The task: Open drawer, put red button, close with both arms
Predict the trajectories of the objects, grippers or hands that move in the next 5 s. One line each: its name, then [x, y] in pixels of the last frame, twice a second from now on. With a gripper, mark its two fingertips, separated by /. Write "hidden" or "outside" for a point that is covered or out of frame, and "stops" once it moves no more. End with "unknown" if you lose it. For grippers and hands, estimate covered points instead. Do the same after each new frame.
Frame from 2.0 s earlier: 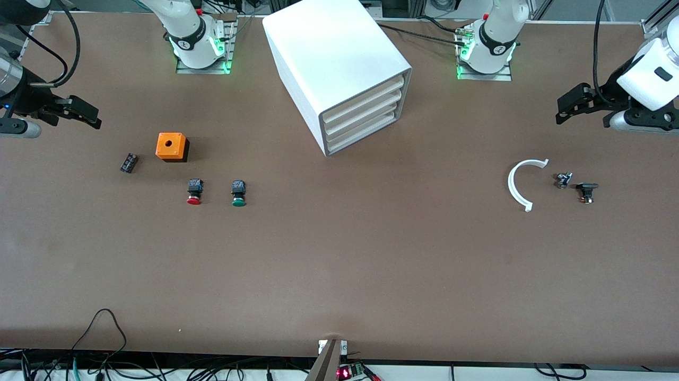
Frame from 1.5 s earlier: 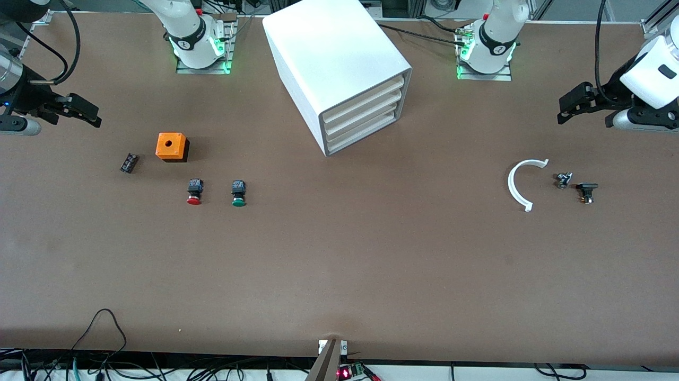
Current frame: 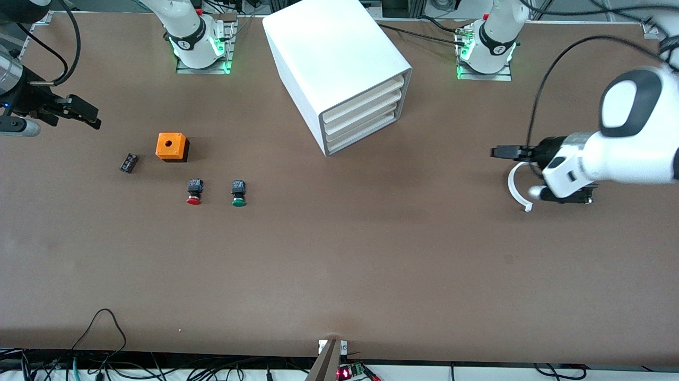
red push button: [194, 192] [194, 192] [194, 192] [194, 192] [194, 192] [194, 192] [194, 192] [194, 192] [194, 192] [191, 197] [185, 206]
white drawer: [344, 83] [344, 83] [344, 83] [344, 83] [354, 96] [380, 130] [383, 136] stops
robot's left gripper: [493, 152]/[522, 156] [415, 138]/[429, 142] [376, 108]/[390, 118] [372, 99]/[382, 106] [381, 112]/[384, 114] [409, 148]/[411, 150] [421, 173]/[434, 181] [487, 187]/[510, 201] [566, 144]/[603, 160] [560, 117]/[604, 125] [557, 120]/[602, 128]
robot's right gripper: [58, 123]/[97, 126] [75, 141]/[113, 143] [108, 165]/[143, 165] [138, 182]/[169, 185] [156, 180]/[184, 183] [172, 182]/[199, 186] [176, 184]/[202, 188] [180, 184]/[206, 188] [185, 183]/[206, 186] [194, 187]/[206, 187] [186, 195]/[198, 194]

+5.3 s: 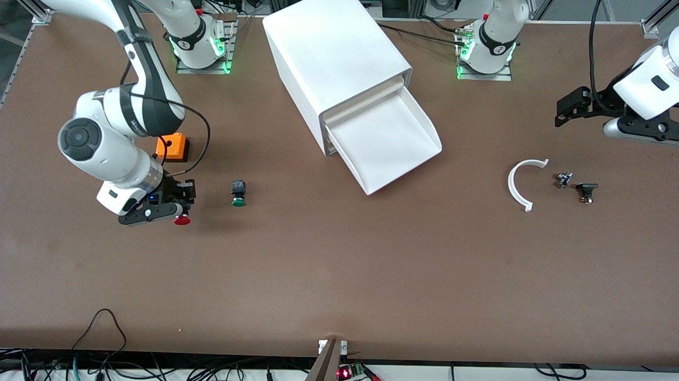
red push button: [182, 211] [246, 185] [309, 159] [360, 139] [380, 133] [379, 138] stops
robot's left gripper: [557, 123]/[602, 129] [555, 125]/[599, 131] [557, 126]/[601, 131] [557, 126]/[601, 131] [556, 126]/[600, 131] [555, 126]/[599, 131] [552, 125]/[596, 131] [557, 125]/[601, 130] [547, 132]/[589, 138] [504, 168]/[538, 173] [428, 185]/[457, 184]
robot's right gripper: [176, 204]/[190, 201] [220, 208]/[233, 199] [310, 167]/[317, 154] [353, 150]/[352, 137] [368, 149]/[364, 137] [370, 151]/[366, 140] [374, 153]/[368, 139] [376, 158]/[371, 133] [350, 167]/[358, 143] [274, 179]/[307, 161] [210, 183]/[250, 185]

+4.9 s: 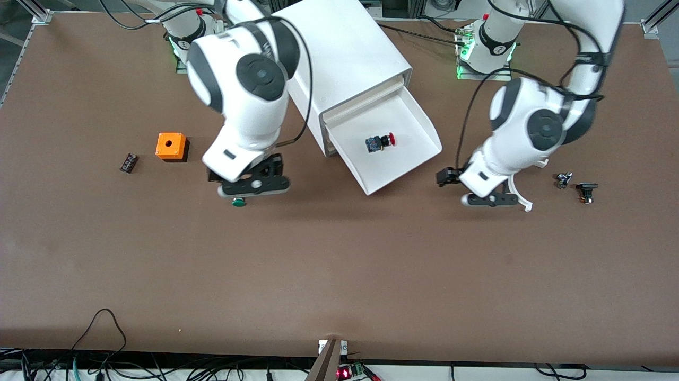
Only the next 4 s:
red push button: [380, 142] [376, 139] [361, 116] hidden hidden hidden hidden hidden hidden
white drawer: [383, 137] [376, 130] [356, 103] [347, 88] [344, 83] stops
robot's left gripper: [439, 184]/[469, 184] [402, 174]/[430, 170] [377, 145]/[404, 143] [369, 131]/[395, 129] [364, 124]/[390, 123] [413, 174]/[439, 166] [494, 161]/[526, 159] [551, 115]/[596, 116] [568, 127]/[611, 125]
robot's right gripper: [222, 184]/[261, 182] [135, 180]/[175, 193] [60, 169]/[96, 185] [45, 150]/[86, 159] [48, 133]/[90, 137] stops

